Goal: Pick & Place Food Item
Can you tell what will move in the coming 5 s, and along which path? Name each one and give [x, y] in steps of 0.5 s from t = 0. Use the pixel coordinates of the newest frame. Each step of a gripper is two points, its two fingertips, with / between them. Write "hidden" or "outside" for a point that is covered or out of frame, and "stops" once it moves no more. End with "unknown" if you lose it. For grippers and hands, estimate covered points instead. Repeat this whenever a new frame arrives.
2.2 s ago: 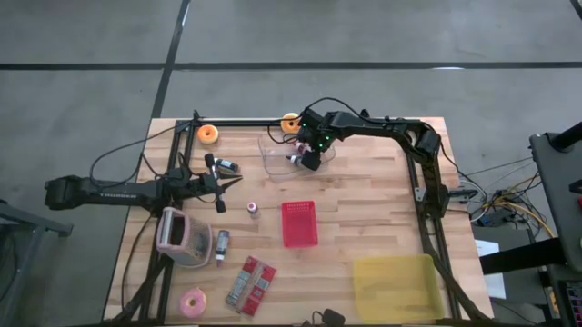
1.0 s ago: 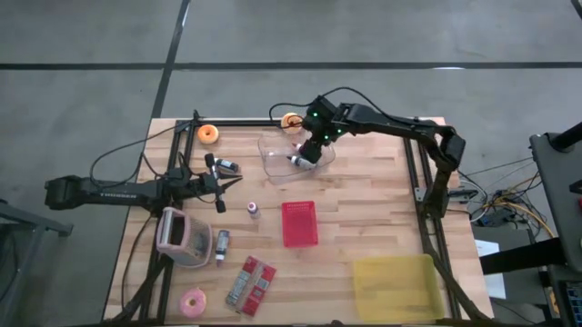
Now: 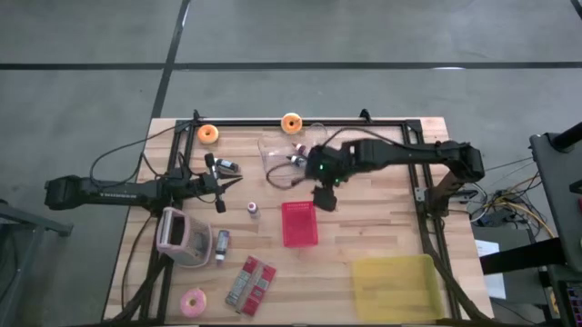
robot's right gripper: [313, 195]/[315, 182] [289, 190]/[292, 177] [276, 193]/[278, 179] [270, 201]/[272, 187] [261, 206]/[262, 192] [255, 211]/[256, 198] [250, 210]/[251, 197] [249, 211]/[250, 198] stops

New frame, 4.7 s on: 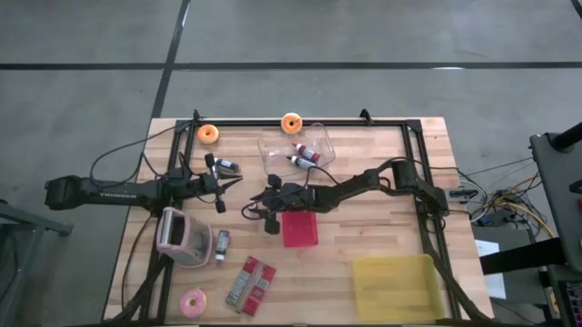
purple food coloring bottle: [254, 211] [254, 209] [254, 209] [256, 204] [259, 199] [264, 183] [270, 158] [275, 140] [274, 145] [274, 149] [274, 154]
robot's right gripper: [249, 209]/[250, 200] [249, 208]/[250, 202] [249, 208]/[250, 202] [248, 207]/[249, 201] [253, 203]/[253, 197] [256, 190]/[257, 183] [267, 156]/[270, 150] [270, 139]/[274, 133] [269, 146]/[272, 141] [268, 153]/[272, 148] [268, 154]/[272, 149]

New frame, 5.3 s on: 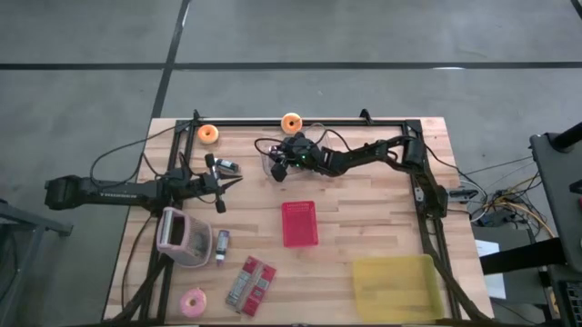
robot's right gripper: [267, 155]/[272, 148] [267, 155]/[273, 147] [266, 153]/[272, 145] [265, 149]/[271, 141] [266, 150]/[272, 140] [264, 168]/[269, 156] [290, 172]/[295, 160] [321, 169]/[326, 157] [333, 170]/[337, 157] stops

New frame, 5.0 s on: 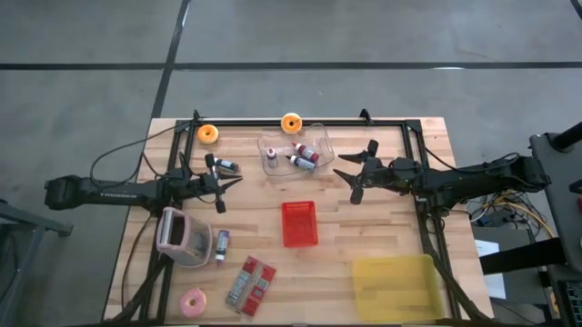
robot's left gripper: [243, 177]/[243, 179] [242, 177]/[243, 178] [244, 171]/[244, 173] [234, 163]/[235, 165] [232, 161]/[235, 162] [226, 154]/[234, 165] [222, 161]/[228, 173] [226, 154]/[230, 166] [227, 156]/[230, 168] [227, 160]/[230, 171] [228, 161]/[231, 171]

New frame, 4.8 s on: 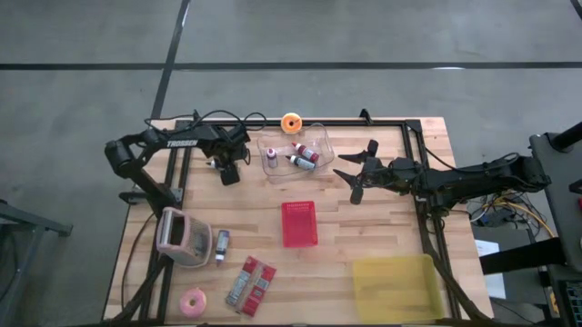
black food coloring bottle: [224, 165] [224, 166] [224, 166] [228, 156] [239, 142] [253, 138] [266, 138] [277, 140] [277, 145] [278, 149] [278, 150]
robot's left gripper: [227, 160]/[231, 172] [228, 162]/[230, 170] [229, 163]/[231, 170] [234, 152]/[237, 159] [249, 128]/[252, 136] [268, 123]/[270, 132] [281, 126]/[282, 135] [282, 132]/[284, 140] [282, 138]/[284, 146] [283, 144]/[284, 151] [283, 145]/[285, 152]

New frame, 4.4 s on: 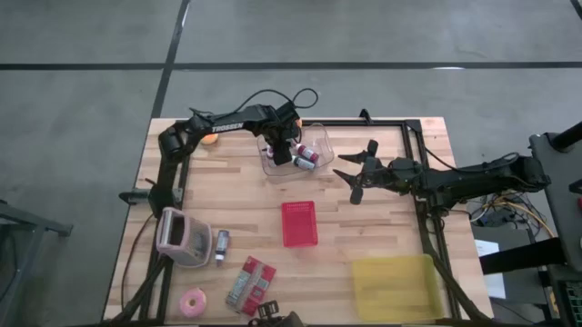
robot's left gripper: [283, 142]/[284, 150] [283, 145]/[285, 152] [283, 146]/[285, 153] [282, 148]/[284, 155] [281, 148]/[284, 156] [281, 147]/[284, 157] [286, 135]/[289, 145] [269, 137]/[273, 148] [248, 163]/[254, 174] [243, 178]/[252, 186] [228, 218]/[238, 225]

